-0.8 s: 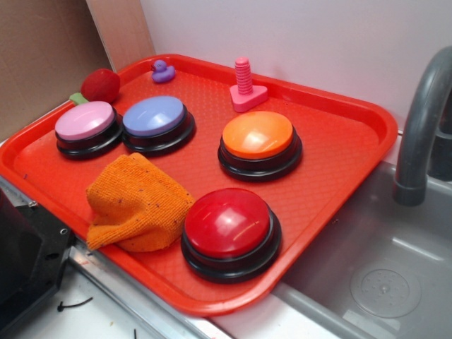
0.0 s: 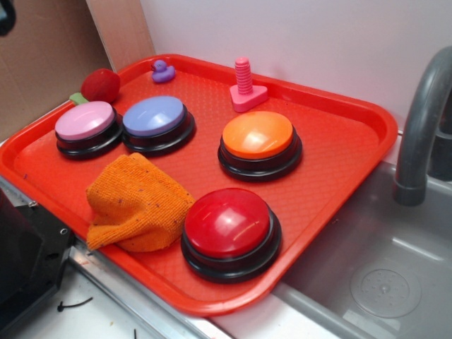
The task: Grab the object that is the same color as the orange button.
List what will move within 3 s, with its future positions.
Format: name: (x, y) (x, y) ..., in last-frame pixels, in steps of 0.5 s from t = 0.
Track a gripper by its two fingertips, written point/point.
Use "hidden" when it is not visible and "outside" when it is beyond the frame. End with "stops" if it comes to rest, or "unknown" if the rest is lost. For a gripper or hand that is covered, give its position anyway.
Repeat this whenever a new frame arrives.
orange cloth: (137, 203) (137, 203) (137, 203) (137, 210) (137, 213) (138, 214) (136, 191)
robot's right gripper: (9, 10)/(18, 23) (103, 80)/(77, 107) (153, 134)/(122, 171) (155, 185)/(118, 220) (153, 201)/(125, 228) (144, 207)/(130, 222) (134, 182)/(128, 194)

